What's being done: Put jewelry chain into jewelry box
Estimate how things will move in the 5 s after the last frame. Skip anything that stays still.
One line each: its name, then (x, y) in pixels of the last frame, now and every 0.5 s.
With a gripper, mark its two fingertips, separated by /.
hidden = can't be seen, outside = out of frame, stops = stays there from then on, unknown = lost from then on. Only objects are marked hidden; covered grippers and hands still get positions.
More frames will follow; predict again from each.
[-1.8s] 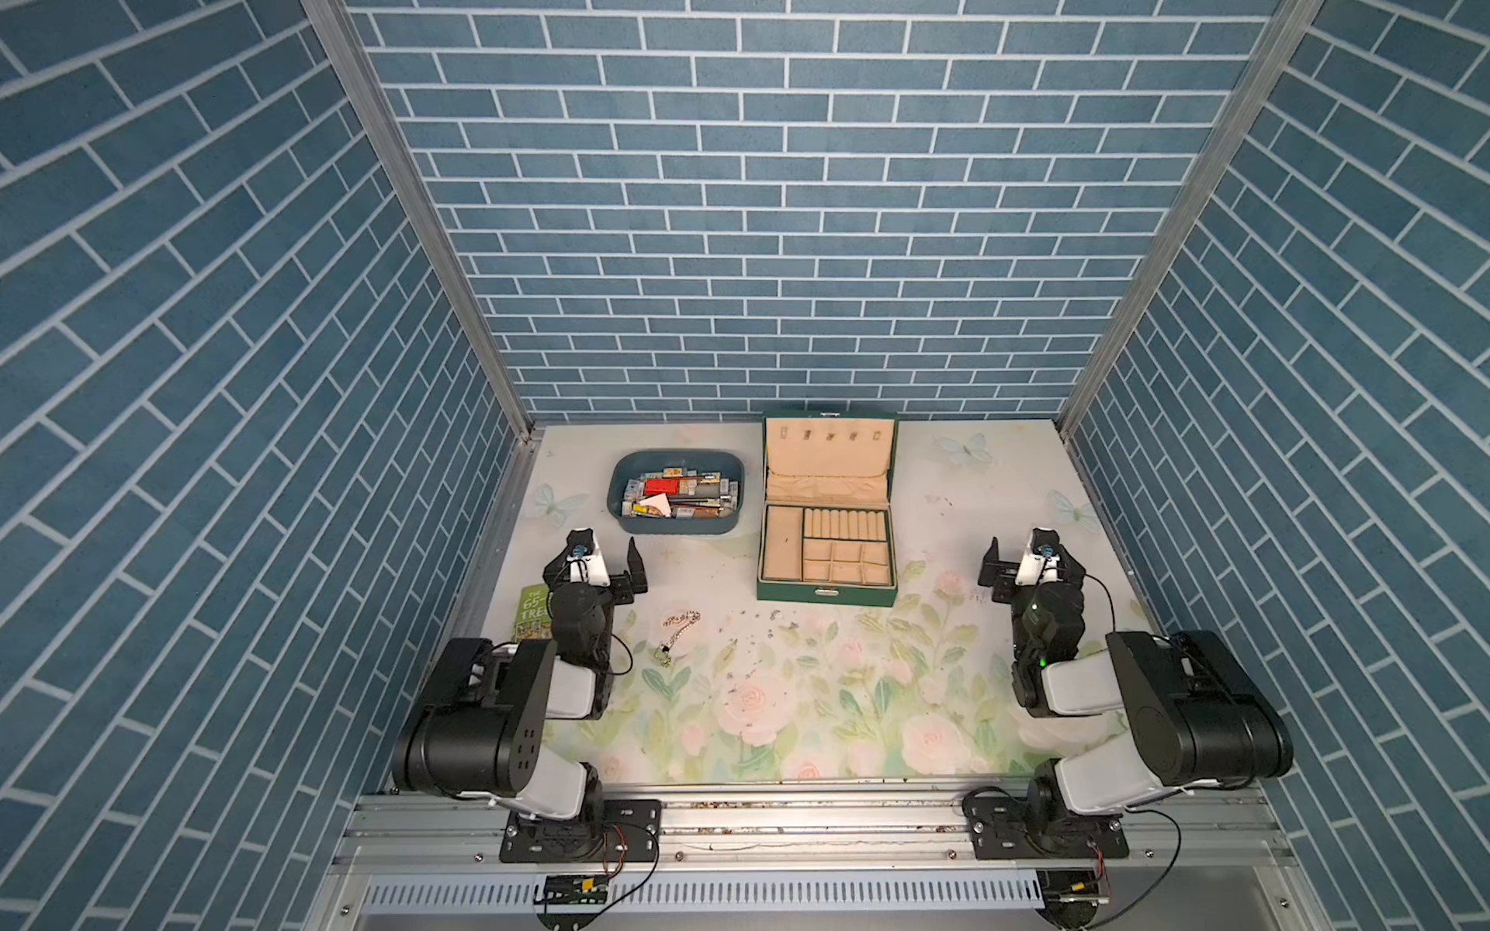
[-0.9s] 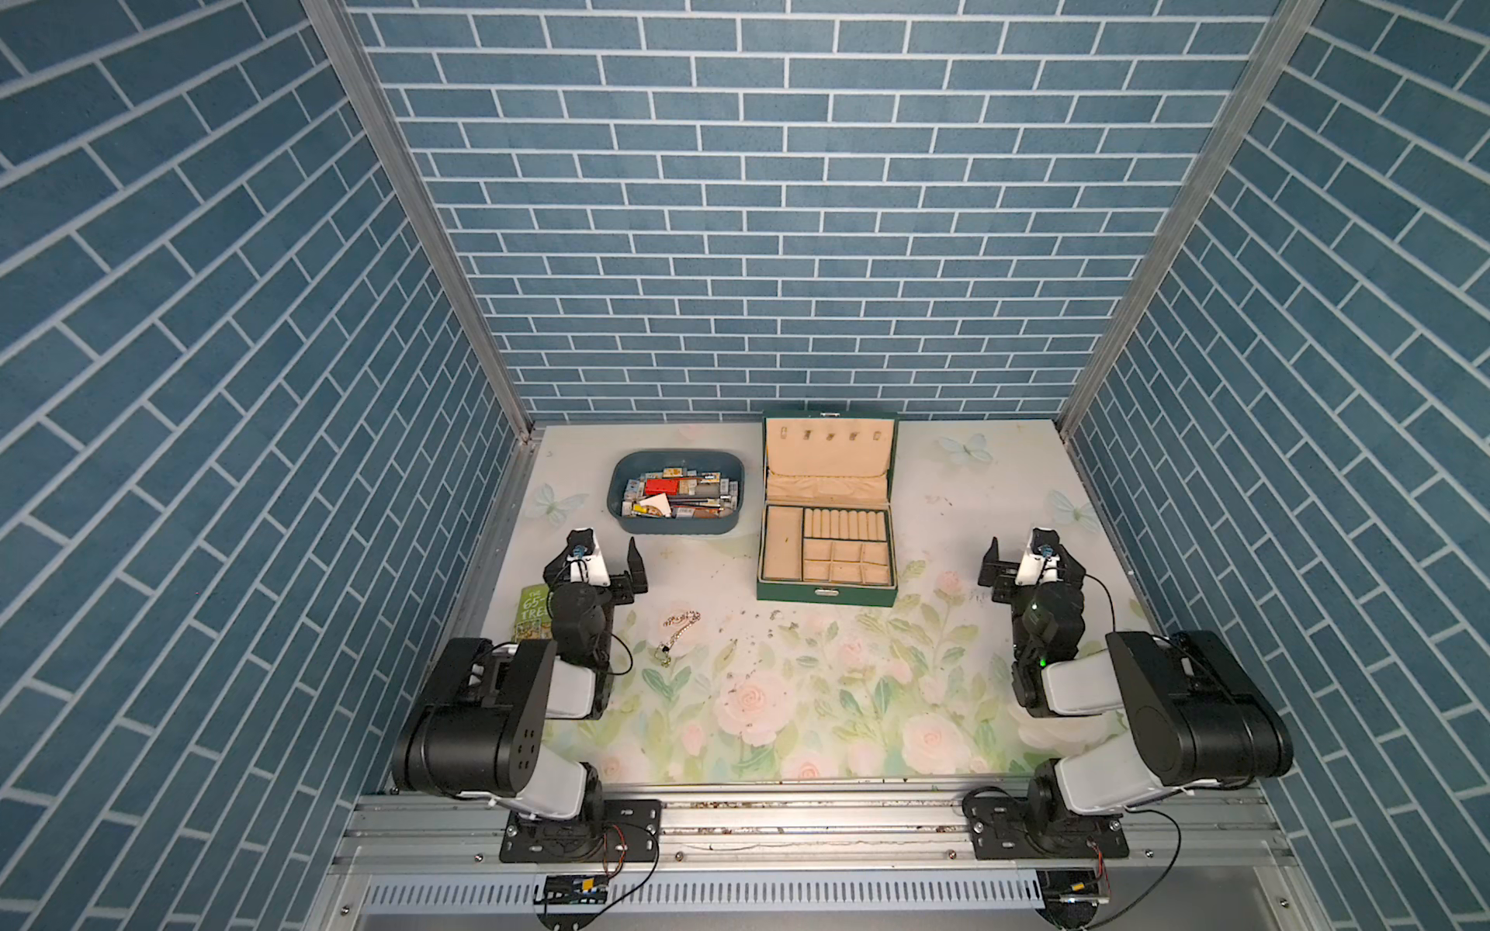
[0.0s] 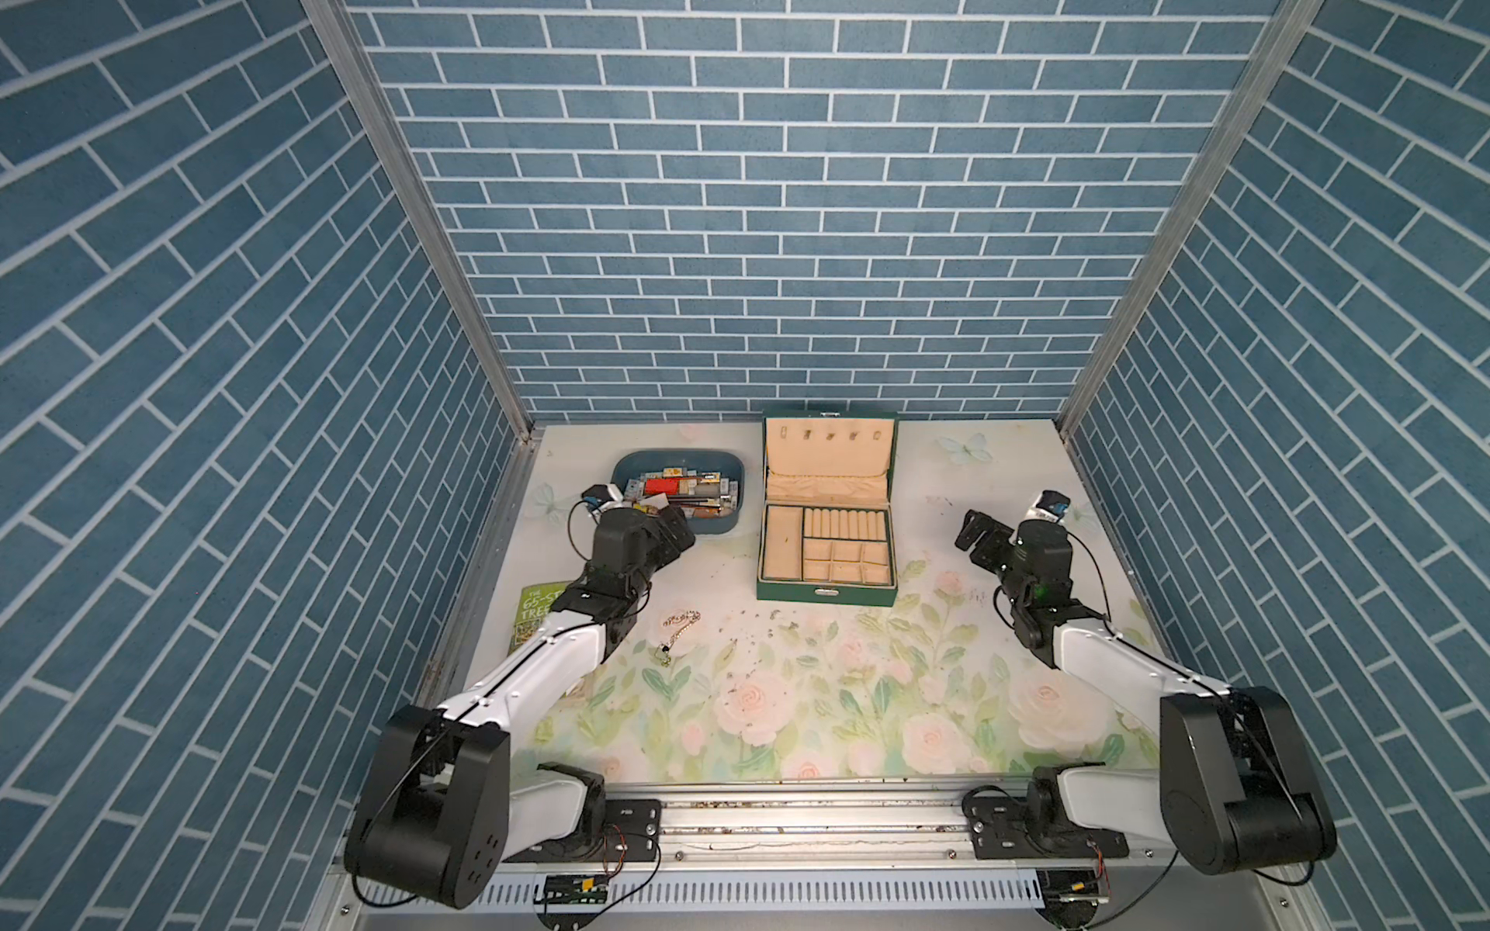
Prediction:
green jewelry box: (827, 507) (827, 507) (827, 507) (837, 516) (861, 540) (866, 566) stops
robot's left gripper: (635, 541)/(681, 512) (710, 554)/(753, 536) (743, 567)/(781, 554) (763, 574)/(801, 565) (793, 607)/(835, 607) (793, 637)/(842, 641) (702, 598)/(764, 592) (635, 642)/(674, 632) (638, 651)/(660, 644) (644, 651)/(666, 644) (654, 649)/(674, 643)
robot's right gripper: (969, 514)/(1016, 539) (904, 552)/(935, 565) (885, 551)/(903, 559) (888, 559)/(896, 562) (920, 593)/(929, 597) (918, 622)/(945, 634) (933, 576)/(977, 587) (861, 619)/(899, 604) stops

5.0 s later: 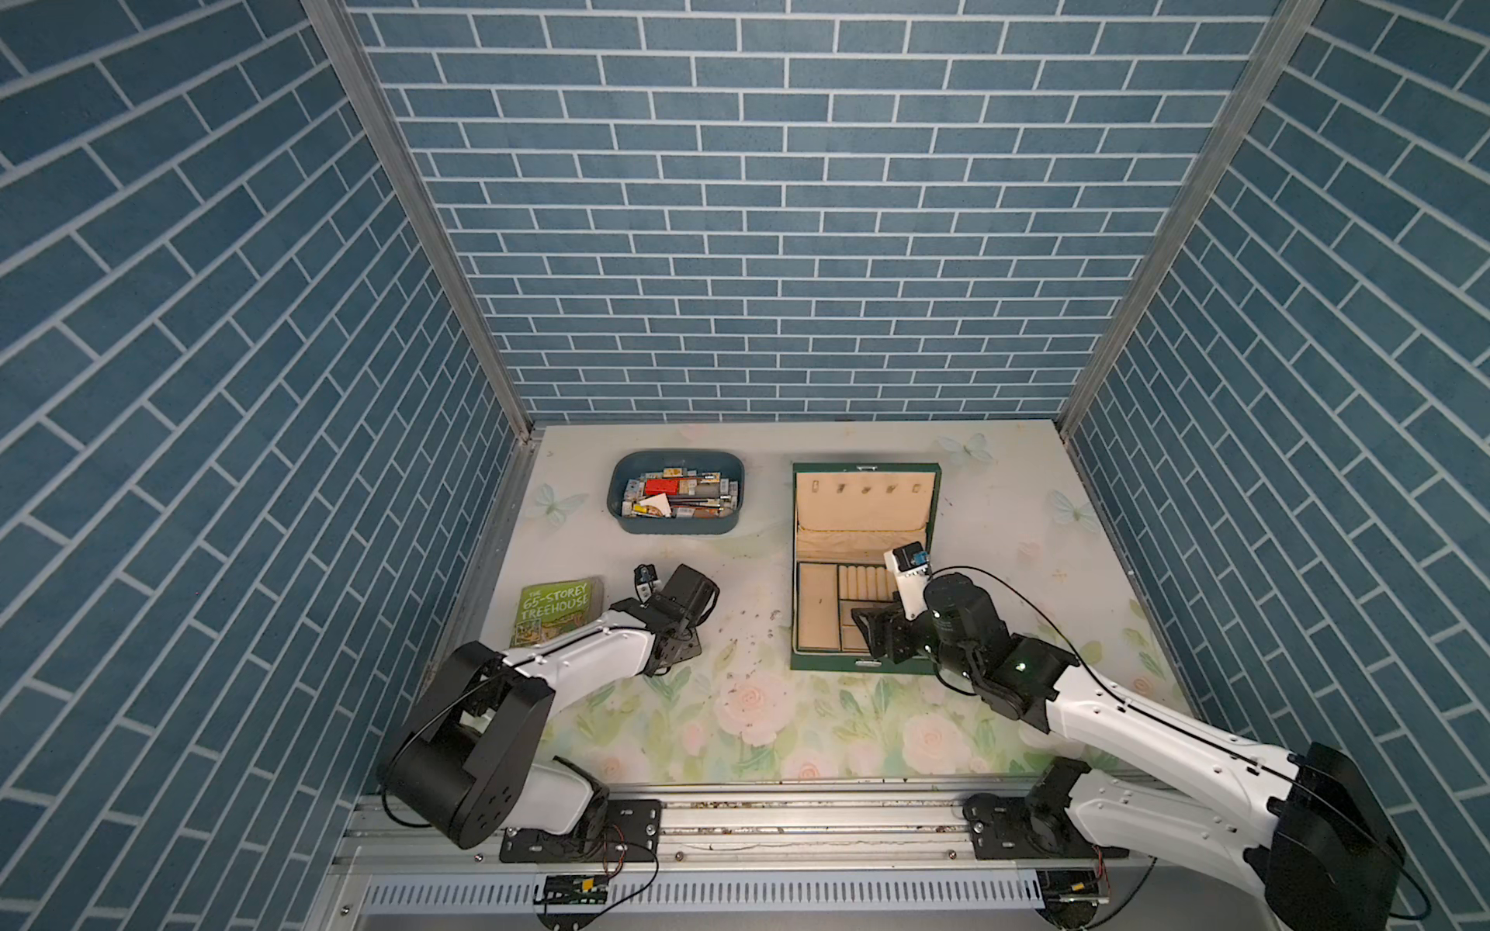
thin jewelry chain: hidden hidden (680, 628) (680, 628) (680, 628) (680, 628) (682, 630) (690, 637) (692, 633) (733, 594) (736, 566)
robot's left gripper: (654, 649)/(674, 643) (664, 645)/(666, 644) (678, 596)/(682, 595) (681, 620)/(716, 626) (682, 626)/(708, 634) (688, 631)/(708, 636) (701, 637)/(712, 640) (710, 635)/(712, 635) (714, 613)/(717, 613) (731, 541)/(734, 542) (755, 498)/(759, 499)
robot's right gripper: (853, 614)/(892, 598) (856, 611)/(897, 596) (859, 604)/(901, 588) (857, 603)/(899, 585) (856, 605)/(898, 586) (856, 605)/(899, 586) (856, 605)/(899, 586) (856, 605)/(899, 586) (858, 602)/(901, 583) (852, 590)/(891, 567) (820, 585)/(854, 555)

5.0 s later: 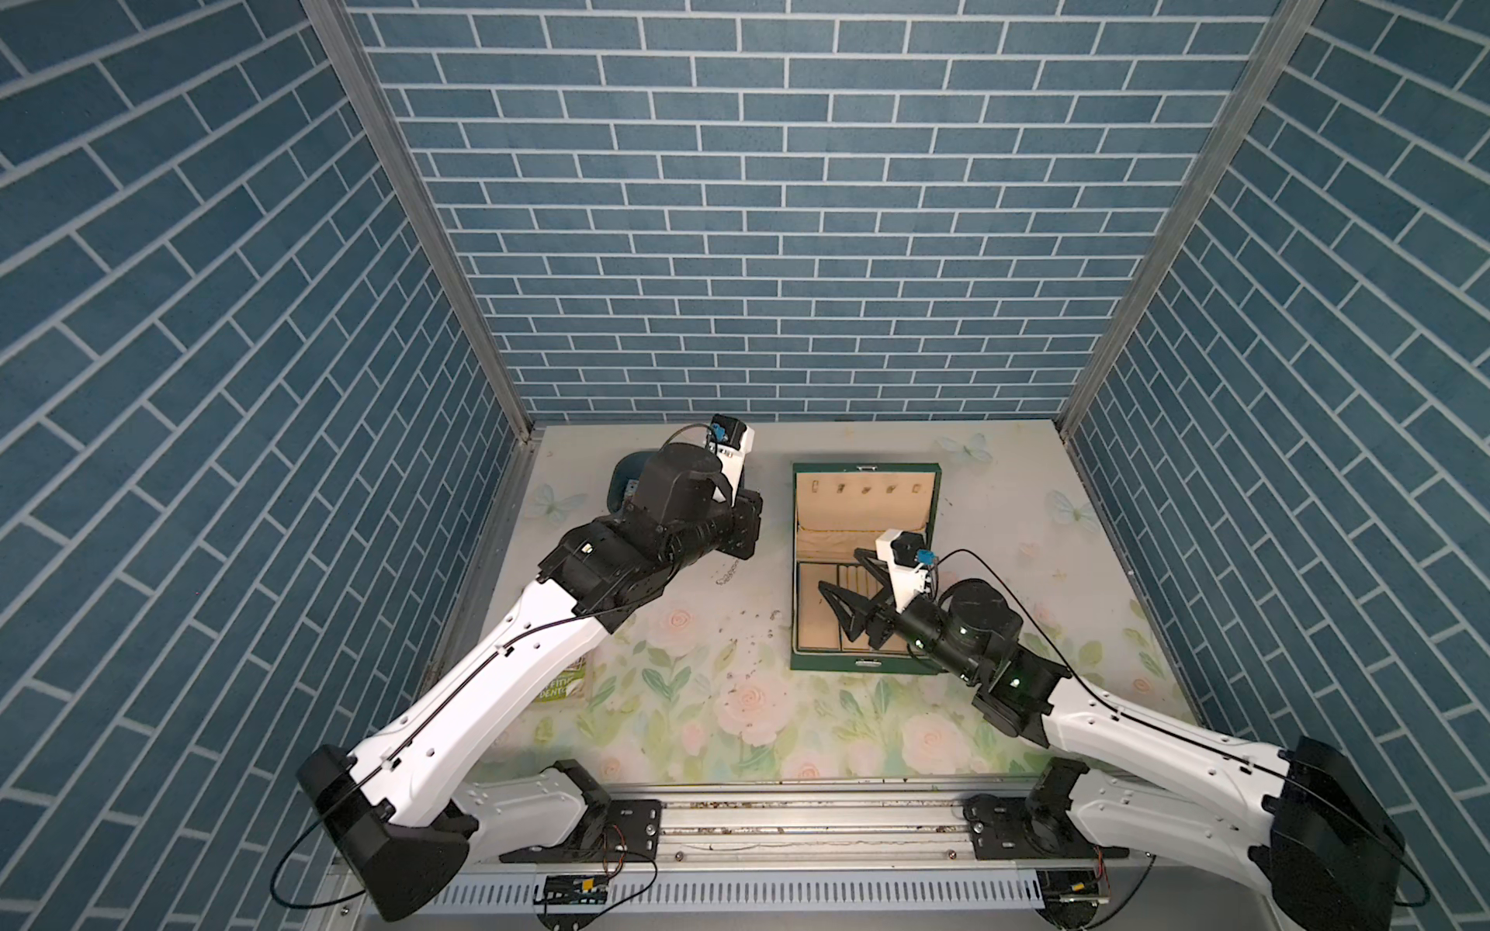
thin jewelry chain: (736, 566) (774, 572) (793, 578) (799, 583) (803, 587) (803, 584) (803, 584) (807, 578) stops
robot's left gripper: (755, 498)/(759, 499) (797, 492)/(800, 494) (820, 500)/(823, 503) stops
robot's right gripper: (820, 585)/(854, 555) (802, 599)/(835, 556) (802, 606)/(832, 563) (796, 603)/(815, 570) (794, 591)/(798, 582) (797, 589)/(798, 587) (795, 596)/(802, 580) (800, 604)/(811, 581) (804, 597)/(810, 585) stops

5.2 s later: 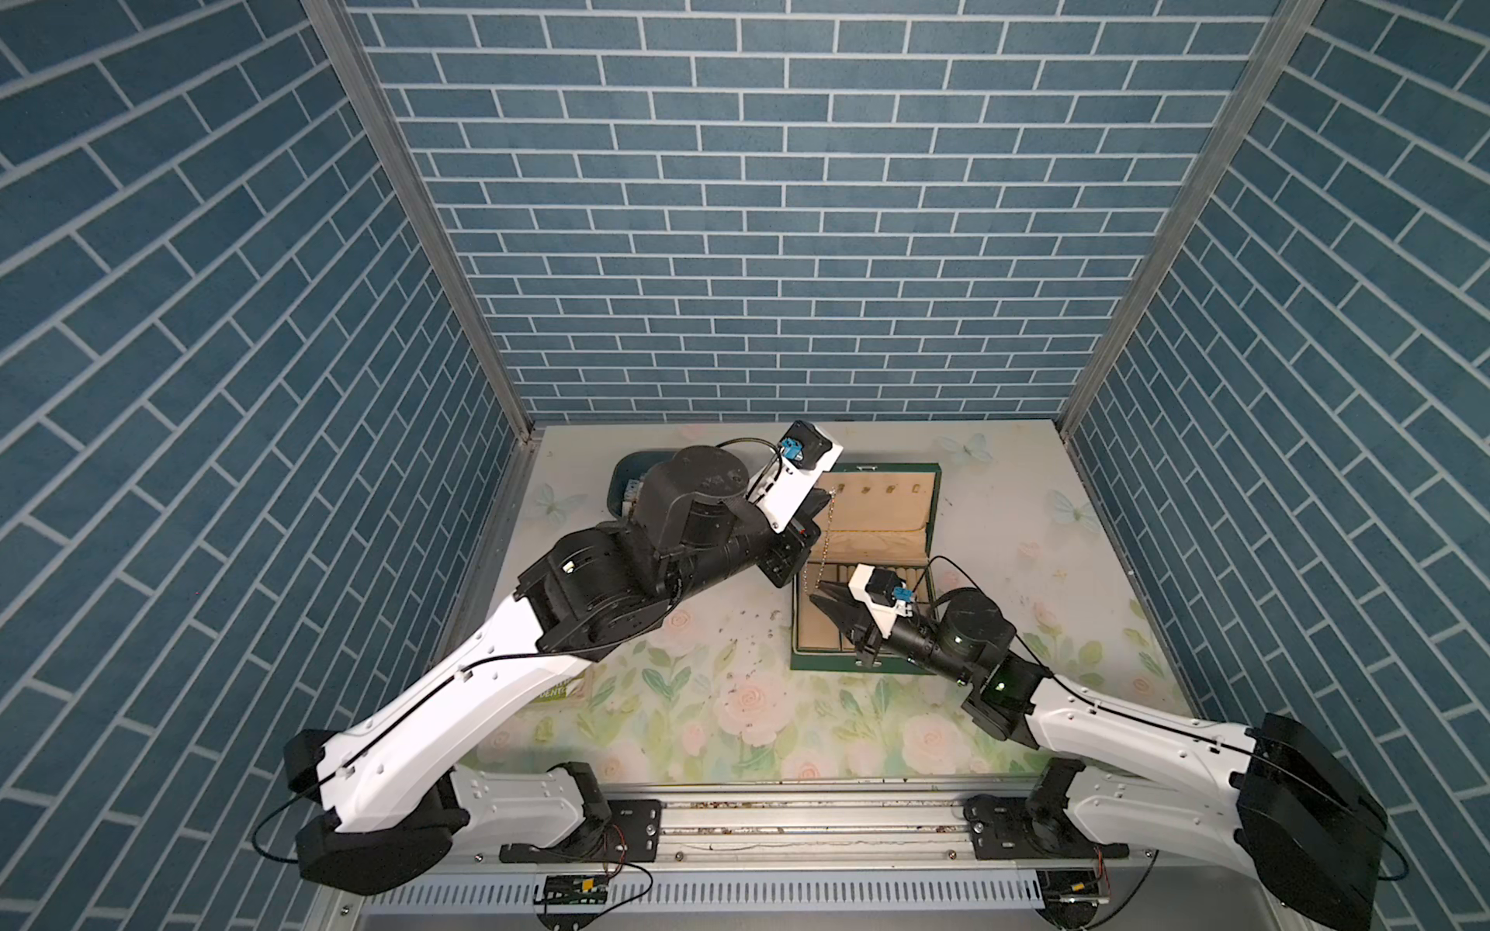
robot's right gripper: (810, 598)/(817, 586) (807, 603)/(820, 579) (817, 604)/(844, 567) (882, 539)/(915, 535) (893, 509)/(912, 525) (874, 487)/(883, 509) (872, 482)/(876, 504) (869, 480)/(871, 502) stops

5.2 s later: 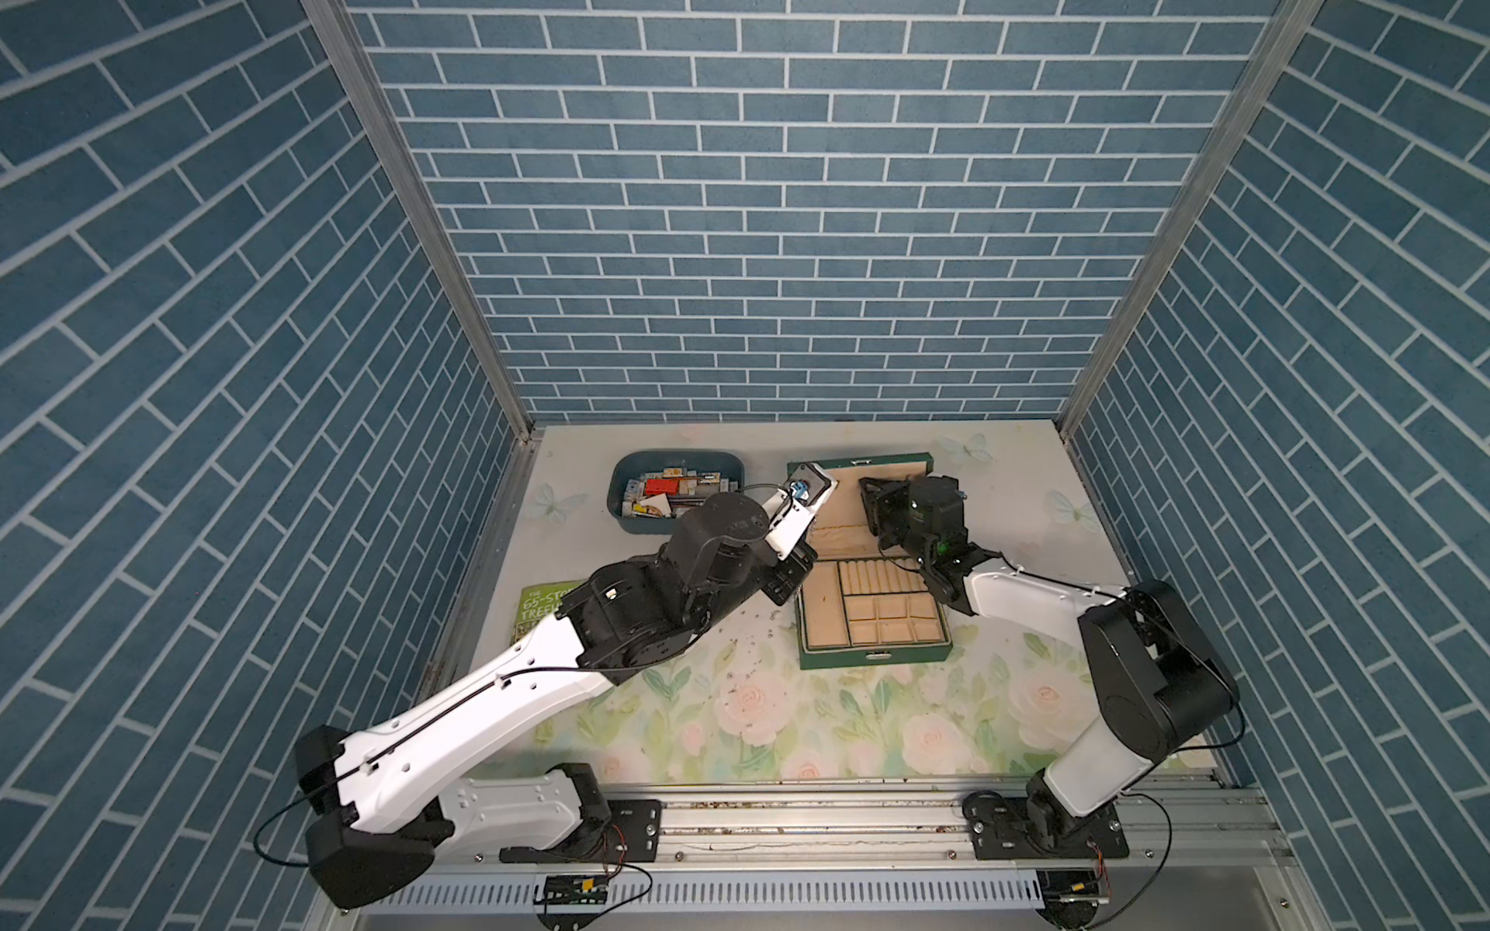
robot's left gripper: (809, 518)/(812, 520) (810, 518)/(813, 521) (811, 519)/(814, 522) (811, 519)/(814, 522) (810, 519)/(813, 521) (818, 502)/(821, 504) (826, 499)/(829, 502) (831, 499)/(834, 502) (837, 502)/(840, 505) stops
robot's right gripper: (863, 480)/(865, 492) (864, 483)/(865, 488) (865, 487)/(865, 492) (863, 488)/(866, 504) (880, 479)/(888, 504) (852, 584)/(874, 571) (831, 615)/(853, 591) (832, 595)/(853, 575) (828, 580)/(850, 560) (824, 569)/(847, 551) (833, 575)/(859, 555)

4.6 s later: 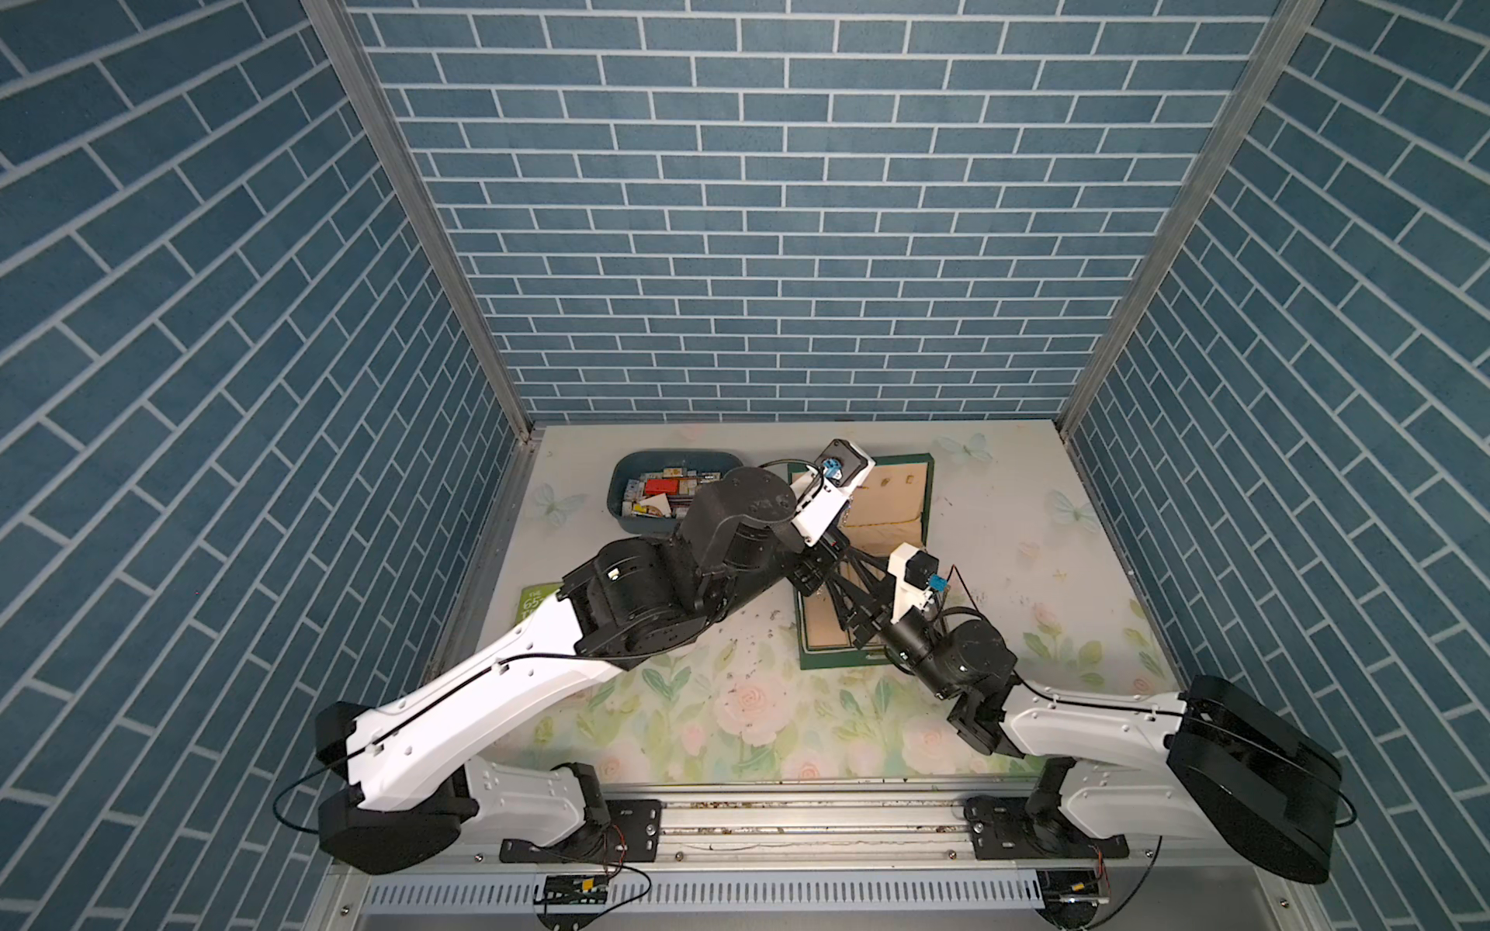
thin jewelry chain: hidden hidden (836, 577) (834, 573) (843, 565) (858, 545) (867, 518) (872, 499) (875, 483) stops
robot's left gripper: (843, 503)/(846, 506) (844, 499)/(847, 502) (852, 499)/(855, 502) (853, 501)/(856, 504) (850, 498)/(853, 501) (823, 475)/(827, 477) (807, 473)/(811, 474) (814, 466)/(817, 466) (819, 461)/(822, 461) stops
robot's right gripper: (823, 570)/(846, 552) (838, 579)/(866, 555) (822, 600)/(851, 571) (822, 589)/(830, 581) (832, 580)/(833, 579) (877, 558)/(878, 557) (909, 536)/(911, 536) (913, 499)/(915, 499) (920, 470)/(922, 470) stops

